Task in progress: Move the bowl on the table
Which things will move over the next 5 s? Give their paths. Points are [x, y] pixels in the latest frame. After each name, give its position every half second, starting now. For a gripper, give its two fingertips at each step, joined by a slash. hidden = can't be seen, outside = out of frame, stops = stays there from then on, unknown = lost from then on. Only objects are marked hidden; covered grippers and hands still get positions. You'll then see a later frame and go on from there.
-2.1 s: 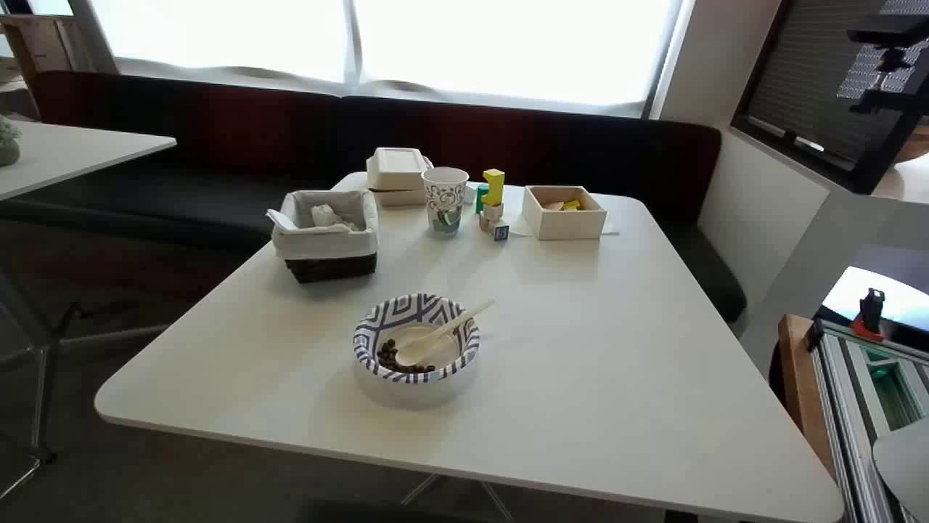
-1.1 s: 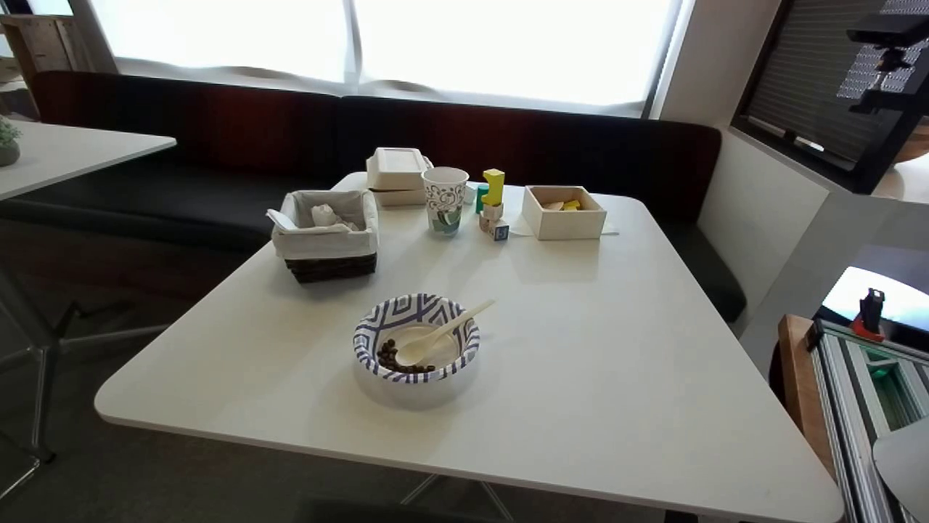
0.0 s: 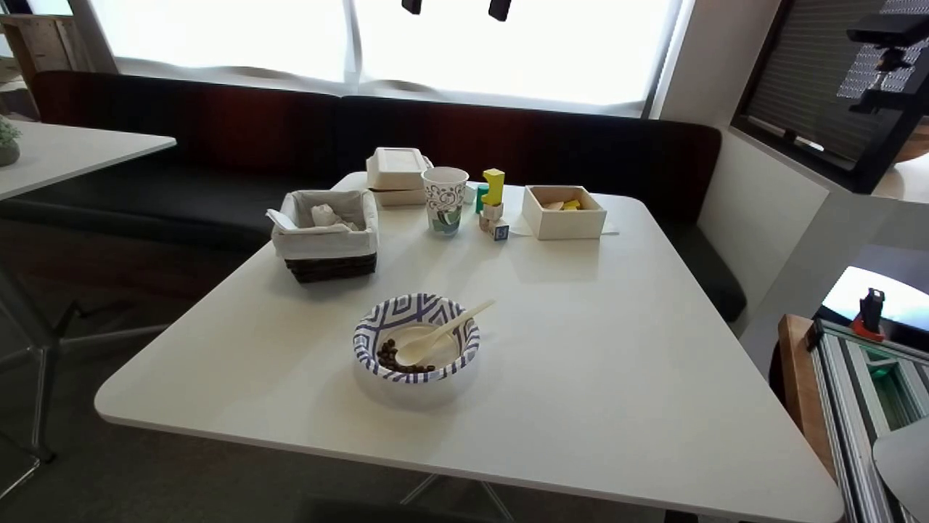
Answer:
gripper: [494, 18]/[416, 12] [446, 102]/[373, 89] [431, 136]/[363, 127] [430, 134]/[362, 124] [418, 158]/[354, 152] [407, 180]/[348, 176] [403, 200]/[350, 196] [395, 217]/[362, 216] [391, 223]/[363, 222] [390, 227]/[368, 227] [381, 229]/[373, 229]

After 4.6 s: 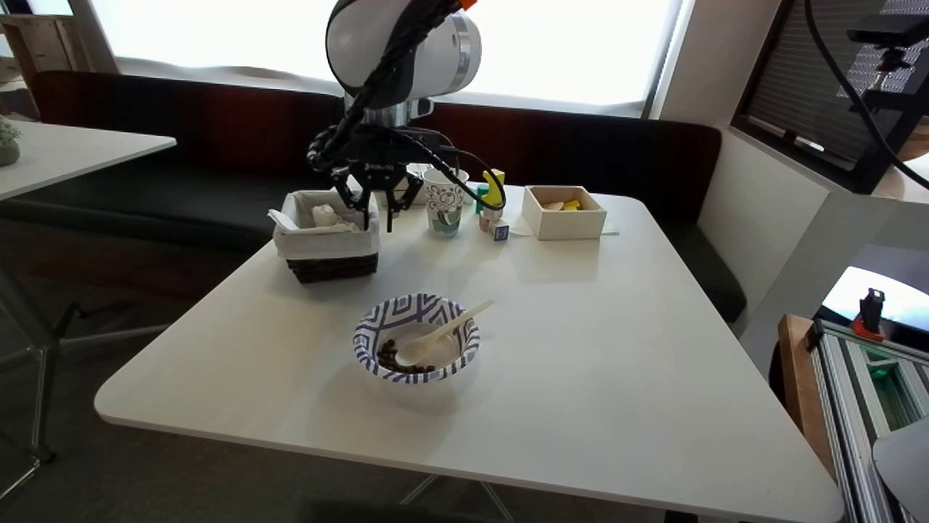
wicker basket with white liner: [330, 235] [330, 231] [345, 208] [372, 187] [428, 181] [458, 185] [479, 195] [494, 211] [491, 231] [496, 249] [495, 253]
gripper: [389, 228]/[368, 228] [380, 227]/[372, 227] [379, 204]/[370, 204] [421, 175]/[412, 175] [488, 165]/[481, 166] [502, 165]/[496, 166] [517, 167]/[512, 171] [522, 180]/[520, 184] [516, 204]/[514, 208] [522, 223]/[520, 226] [518, 214]/[513, 226]

